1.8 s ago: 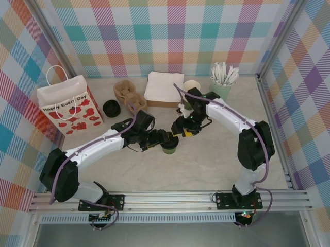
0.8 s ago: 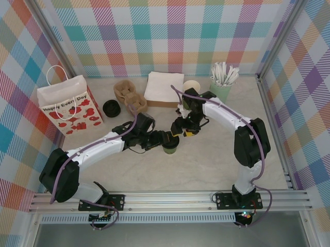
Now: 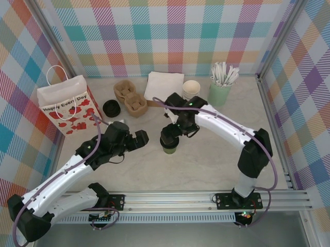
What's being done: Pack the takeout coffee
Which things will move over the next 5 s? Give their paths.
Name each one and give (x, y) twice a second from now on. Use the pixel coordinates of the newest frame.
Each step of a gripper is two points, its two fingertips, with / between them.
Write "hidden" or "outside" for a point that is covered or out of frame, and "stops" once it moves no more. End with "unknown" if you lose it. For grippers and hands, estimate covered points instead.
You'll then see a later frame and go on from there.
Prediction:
green cup with black lid: (170, 144) (170, 144) (170, 144) (173, 143) (176, 143) (184, 138) (204, 125) (210, 123) stops
robot's left gripper: (128, 143)/(145, 137) (124, 148)/(141, 141) (124, 148)/(141, 141) (124, 148)/(141, 141) (124, 148)/(141, 141) (124, 148)/(142, 141) (123, 148)/(141, 141) (122, 147)/(140, 140) (110, 128)/(128, 121) (83, 93)/(104, 87) (81, 87)/(95, 85)
robot's right gripper: (168, 140)/(184, 132) (165, 143)/(180, 134) (163, 144)/(178, 135) (162, 146)/(178, 137) (164, 148)/(177, 140) (178, 139)/(192, 134) (200, 124)/(215, 123) (201, 123)/(219, 122) (205, 121)/(224, 120) (211, 114)/(231, 114) (212, 118)/(232, 117)

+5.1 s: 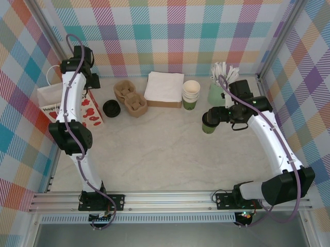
red and white paper bag: (71, 105) (71, 105) (70, 105) (67, 104) (89, 104) (121, 109) (158, 130) (161, 130) stops
robot's left gripper: (82, 87)/(94, 86) (85, 87)/(85, 87) (85, 87)/(85, 87) (77, 85)/(78, 85) (93, 81)/(93, 81) (132, 100)/(132, 100) (171, 129)/(171, 129) (174, 130)/(178, 140) (152, 114)/(172, 127) (124, 124)/(143, 117) (137, 127)/(150, 121)

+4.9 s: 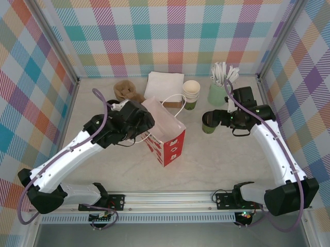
brown pulp cup carrier: (130, 97) (130, 97) (130, 97) (130, 97) (130, 97) (130, 97) (131, 97) (131, 97) (131, 97) (132, 96) (129, 90)
robot's left gripper: (134, 127)/(149, 120) (143, 126)/(147, 124) (148, 119)/(148, 119) (147, 112)/(155, 111) (119, 93)/(129, 88) (109, 99)/(117, 94) (120, 104)/(125, 101) (124, 105)/(127, 103) (125, 104)/(127, 103) (127, 101)/(127, 101) (125, 95)/(125, 95)

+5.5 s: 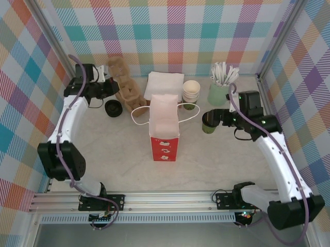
brown pulp cup carrier: (124, 79) (145, 66) (159, 74) (172, 83) (184, 91) (186, 92) (186, 92) (186, 92) (184, 93) (173, 99) (167, 112)
robot's left gripper: (118, 87)/(119, 87) (136, 77)/(136, 77) (166, 96)/(167, 96) (174, 100)/(174, 100) (175, 101)/(175, 101) (175, 102)/(175, 102) (176, 103)/(176, 103) (176, 104)/(176, 104) (160, 101)/(169, 105) (131, 126)/(143, 126) (141, 130)/(153, 129)
robot's right gripper: (211, 115)/(230, 115) (207, 109)/(224, 98) (191, 106)/(202, 81) (182, 106)/(184, 87) (183, 103)/(185, 85) (185, 104)/(188, 88) (184, 103)/(186, 89) (183, 101)/(185, 91) (182, 99)/(184, 89) (173, 104)/(175, 96) (165, 117)/(166, 110)

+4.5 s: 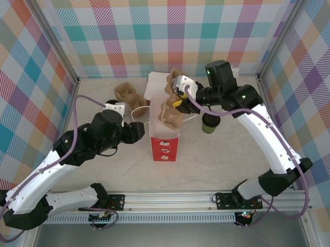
red and white paper bag: (164, 127) (164, 127) (164, 127) (166, 127) (169, 127) (170, 128) (171, 129) (172, 130) stops
brown pulp cup carrier: (173, 99) (167, 112) (167, 113) (168, 114) (170, 116) (172, 120) (174, 121) (175, 123) (176, 124) stops
robot's left gripper: (131, 126)/(143, 126) (141, 130)/(153, 129) (142, 134)/(154, 132) (142, 134)/(153, 133) (143, 134)/(154, 133) (145, 133)/(156, 132) (145, 132)/(156, 131) (145, 131)/(156, 130) (143, 129)/(156, 127) (142, 126)/(156, 125) (143, 125)/(154, 124)
robot's right gripper: (173, 105)/(175, 96) (165, 117)/(166, 111) (164, 118)/(165, 113) (168, 115)/(170, 110) (170, 116)/(173, 111) (171, 123)/(173, 117) (173, 128)/(175, 122) (175, 130)/(177, 123) (175, 131)/(177, 125) (176, 132)/(178, 125) (177, 135)/(179, 129)

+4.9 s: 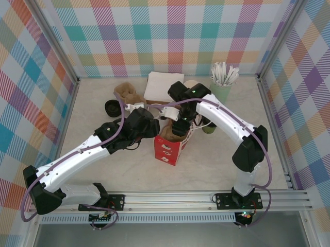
red and white paper bag: (174, 131) (174, 131) (175, 131) (174, 130) (173, 130) (173, 131) (167, 131) (161, 130) stops
brown pulp cup carrier: (176, 126) (176, 127) (176, 129) (175, 133) (174, 137) (173, 141) (167, 141) (161, 140) stops
robot's left gripper: (142, 125)/(155, 124) (152, 123)/(154, 123) (153, 123)/(154, 123) (153, 122)/(154, 122) (153, 122)/(153, 122) (152, 124)/(152, 124) (149, 124)/(150, 124) (145, 124)/(145, 124) (140, 125)/(149, 124) (131, 114)/(145, 115) (133, 107)/(146, 108)
robot's right gripper: (177, 134)/(179, 127) (177, 136)/(180, 129) (178, 137)/(180, 130) (177, 138)/(181, 127) (173, 132)/(179, 120) (168, 116)/(178, 102) (181, 92)/(198, 77) (214, 95)/(237, 88) (213, 104)/(236, 97) (211, 107)/(233, 100) (210, 110)/(231, 103)

